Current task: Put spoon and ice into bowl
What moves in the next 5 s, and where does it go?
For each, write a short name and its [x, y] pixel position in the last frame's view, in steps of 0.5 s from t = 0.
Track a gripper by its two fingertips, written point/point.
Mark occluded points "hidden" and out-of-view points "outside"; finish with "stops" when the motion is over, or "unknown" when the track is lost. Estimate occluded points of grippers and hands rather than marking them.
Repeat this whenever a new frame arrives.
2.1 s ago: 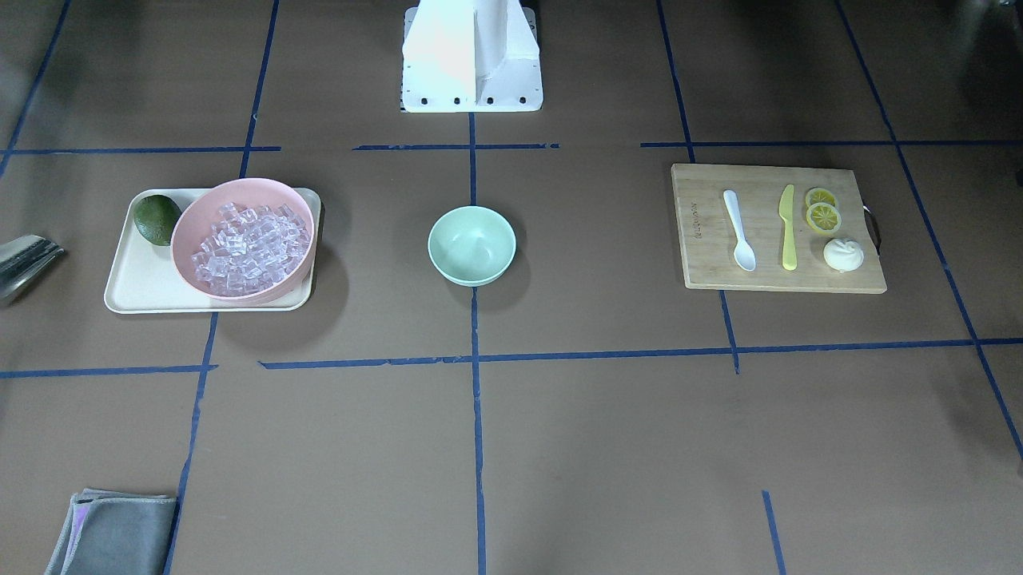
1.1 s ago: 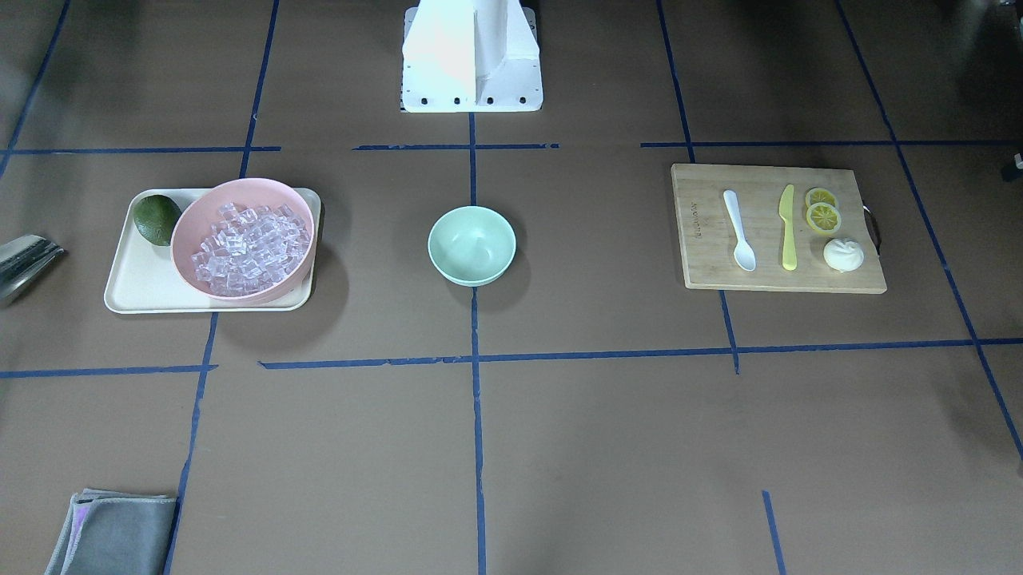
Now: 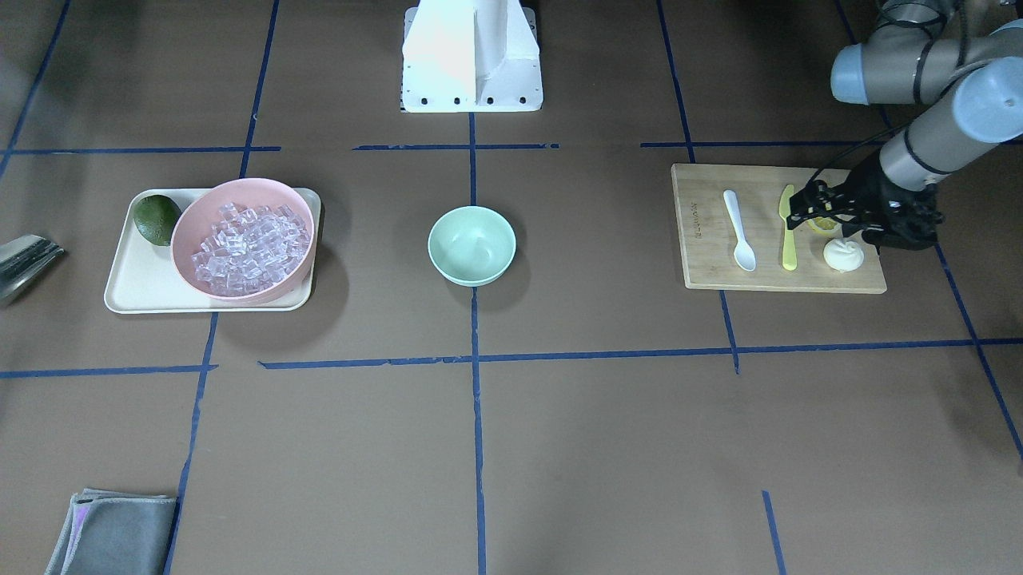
white plastic spoon: [740, 233] [740, 233] [740, 233] [739, 233] [709, 233] [633, 233] [547, 229] [499, 230] [460, 232] [470, 233] [470, 233]
robot's left gripper: [844, 233]/[793, 226] [784, 240]/[734, 235] [754, 238]/[711, 233] [744, 237]/[728, 236] [734, 235]/[726, 234] [672, 239]/[663, 238] [543, 229]/[535, 227] [464, 230]/[455, 228] [465, 238]/[457, 236] [481, 237]/[444, 231] [507, 237]/[449, 224]
robot's right gripper: outside outside outside outside outside outside outside outside [47, 230]/outside [116, 232]/[62, 241] [187, 242]/[132, 248]

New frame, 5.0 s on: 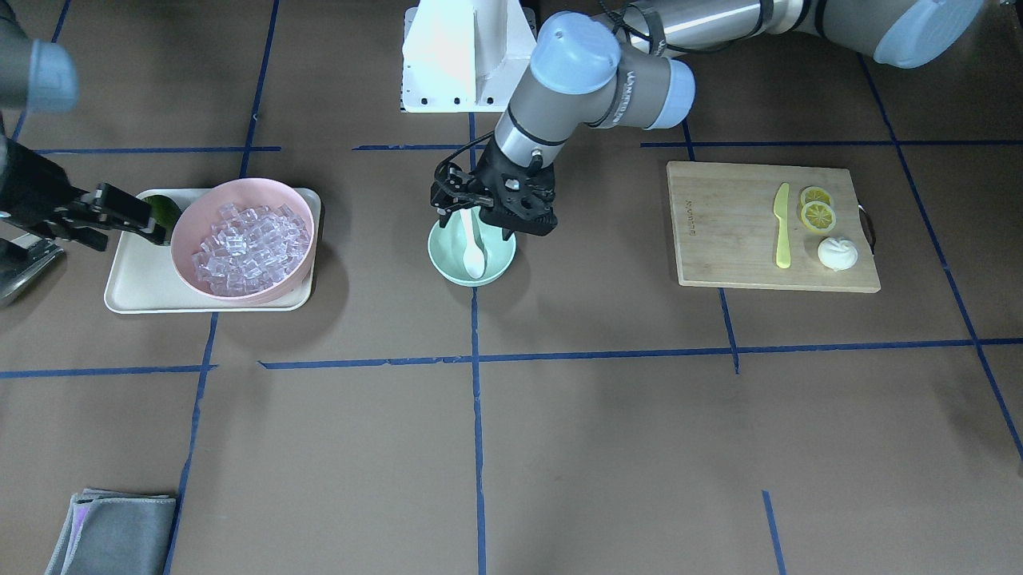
clear ice cube: [238, 249] [238, 249] [238, 249] [238, 249] [244, 249] [310, 243] [377, 237] [444, 232] [454, 245] [463, 258] [472, 270]
robot's left gripper: [510, 237]/[452, 224] [532, 233]/[474, 220] [541, 230]/[484, 217] [543, 229]/[486, 217] [545, 227]/[488, 215] [546, 222]/[488, 208] [586, 219]/[529, 205] [614, 208]/[558, 195] [635, 205]/[580, 192] [730, 206]/[675, 196] [834, 203]/[778, 192]
robot's right gripper: [197, 243]/[142, 248] [274, 257]/[218, 257] [259, 257]/[205, 255] [259, 252]/[213, 251] [249, 251]/[234, 250] [266, 230]/[251, 231] [364, 216]/[350, 217] [452, 234]/[438, 234] [479, 233]/[454, 233] [412, 233]/[356, 231] [110, 240]/[61, 237]

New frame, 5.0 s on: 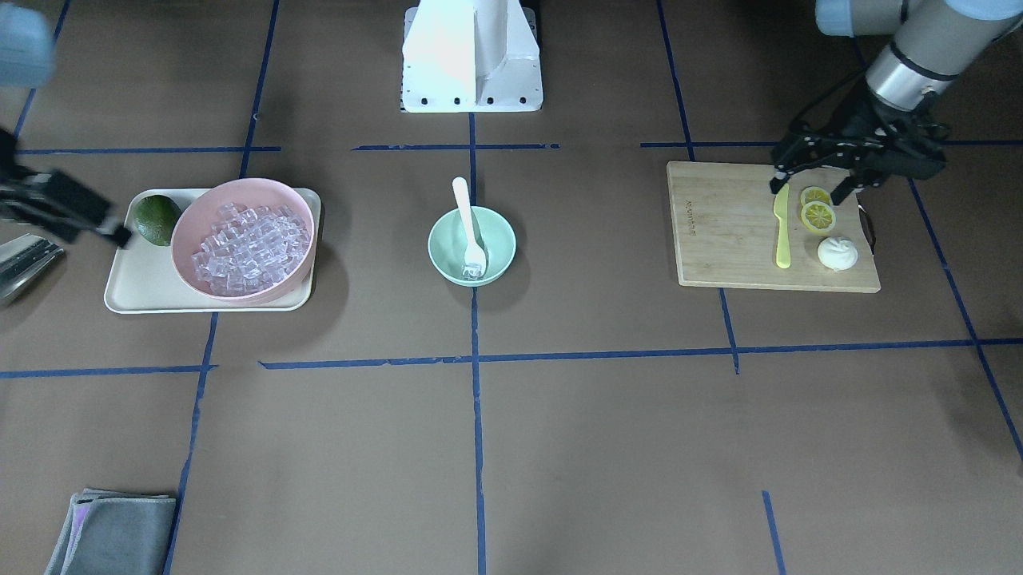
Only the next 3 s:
robot's left gripper: [843, 203]/[786, 191] [964, 219]/[903, 205] outside/[1003, 200] outside outside stops
robot's right gripper: [85, 239]/[37, 237] outside outside outside stops

